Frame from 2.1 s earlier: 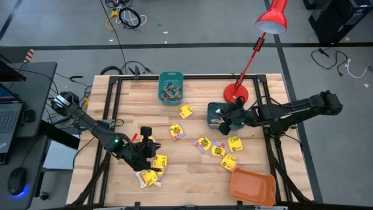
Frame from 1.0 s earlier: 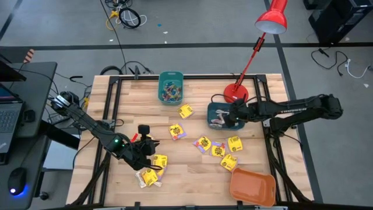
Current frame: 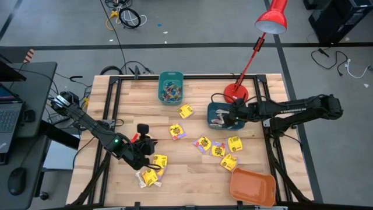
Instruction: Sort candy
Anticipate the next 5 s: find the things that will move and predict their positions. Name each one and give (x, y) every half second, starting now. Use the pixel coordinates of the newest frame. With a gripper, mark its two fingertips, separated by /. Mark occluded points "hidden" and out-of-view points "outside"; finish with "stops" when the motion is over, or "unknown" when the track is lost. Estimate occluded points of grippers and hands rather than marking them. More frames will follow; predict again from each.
small white wrapped candy: (140, 179) (140, 179) (140, 179) (140, 179) (140, 179) (141, 180) (141, 180) (140, 178) (141, 172) (168, 152) (190, 133)
robot's left gripper: (157, 140)/(157, 141) (141, 161)/(140, 163) (134, 176)/(132, 177) (141, 177)/(135, 182) (141, 176)/(135, 182) (143, 174)/(138, 180) (139, 178)/(137, 180) (135, 177)/(135, 178) (143, 165)/(142, 166) (167, 141)/(167, 142) (191, 131)/(191, 131)
robot's right gripper: (230, 115)/(234, 113) (210, 113)/(213, 109) (208, 121)/(210, 117) (208, 121)/(210, 117) (208, 121)/(210, 117) (208, 122)/(210, 118) (209, 123)/(210, 118) (209, 123)/(210, 118) (209, 122)/(211, 117) (208, 117)/(210, 112) (212, 117)/(214, 111)

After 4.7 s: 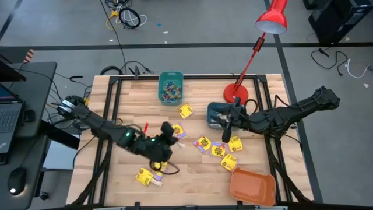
small white wrapped candy: (179, 144) (195, 126) (202, 112) (204, 110) (205, 108) (206, 107) (207, 106) (211, 105) (219, 110) (223, 116) (223, 117)
robot's left gripper: (177, 139)/(177, 139) (195, 120)/(195, 120) (202, 110)/(202, 111) (206, 111)/(206, 111) (206, 109)/(206, 110) (206, 106)/(206, 107) (206, 106)/(206, 107) (204, 105)/(206, 111) (197, 110)/(199, 117) (183, 119)/(184, 126) (166, 134)/(164, 141)
robot's right gripper: (210, 116)/(212, 110) (214, 115)/(217, 109) (215, 112)/(218, 107) (211, 117)/(214, 110) (208, 115)/(211, 107) (206, 110)/(209, 103) (207, 106)/(207, 105) (210, 104)/(210, 104) (226, 109)/(226, 109) (232, 116)/(232, 116) (225, 118)/(229, 115)

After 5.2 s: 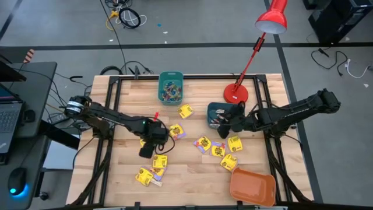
robot's left gripper: (156, 140)/(153, 147) (140, 154)/(137, 160) (140, 155)/(136, 161) (141, 170)/(138, 176) (136, 177)/(134, 183) (139, 176)/(138, 182) (143, 170)/(142, 177) (143, 167)/(142, 174) stops
robot's right gripper: (217, 119)/(220, 115) (213, 122)/(215, 118) (201, 131)/(202, 126) (178, 159)/(178, 153) (163, 180)/(163, 173) (159, 191)/(160, 181) (159, 190)/(160, 180) (158, 188)/(158, 178) (158, 186)/(157, 177) (162, 182)/(162, 175) (162, 180)/(161, 175)

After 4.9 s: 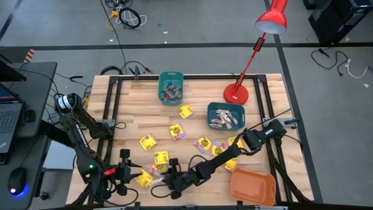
small white wrapped candy: (157, 181) (158, 182) hidden hidden hidden hidden hidden hidden hidden hidden (217, 121)
robot's left gripper: (142, 167)/(142, 173) (142, 166)/(142, 173) (143, 165)/(143, 172) (150, 157)/(151, 163) (157, 150)/(158, 156) (158, 145)/(160, 151) (161, 146)/(162, 152) (171, 131)/(170, 135) (174, 146)/(173, 151) (173, 139)/(172, 143) (173, 138)/(172, 142)
robot's right gripper: (162, 180)/(161, 175) (162, 179)/(162, 179) (168, 165)/(168, 165) (211, 121)/(211, 121) (234, 110)/(234, 110) (222, 115)/(224, 114) (210, 119)/(212, 117) (209, 129)/(210, 127) (219, 146)/(220, 144) (212, 139)/(212, 139) (229, 145)/(229, 145)

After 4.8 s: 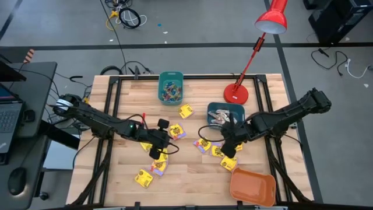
robot's left gripper: (173, 139)/(172, 143) (173, 137)/(172, 141) (174, 131)/(173, 135) (174, 131)/(173, 135) (176, 131)/(175, 135) (180, 129)/(180, 133) (176, 130)/(175, 134) (174, 129)/(173, 133) (168, 130)/(167, 134) (163, 130)/(162, 134) (169, 134)/(168, 138)
robot's right gripper: (225, 143)/(225, 143) (237, 150)/(237, 150) (237, 148)/(237, 148) (236, 146)/(236, 146) (225, 146)/(225, 146) (198, 132)/(198, 132) (198, 130)/(198, 130) (199, 130)/(199, 130) (205, 126)/(205, 126) (198, 122)/(198, 122) (203, 141)/(203, 141)

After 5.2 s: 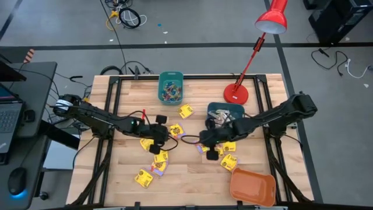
yellow and purple candy packet: (177, 131) (177, 131) (177, 131) (177, 131) (177, 131) (177, 131) (177, 131) hidden hidden hidden (242, 191)
robot's left gripper: (171, 134)/(170, 138) (173, 133)/(172, 137) (169, 126)/(169, 130) (169, 120)/(169, 124) (167, 119)/(168, 123) (168, 120)/(168, 124) (169, 123)/(169, 127) stops
robot's right gripper: (200, 143)/(200, 143) (191, 137)/(190, 134) (183, 140)/(183, 134) (179, 138)/(180, 132) (177, 140)/(178, 134) (179, 137)/(180, 136) (181, 139)/(181, 139) (190, 141)/(190, 141) (213, 155)/(213, 155) (242, 179)/(242, 179) (241, 180)/(241, 179)

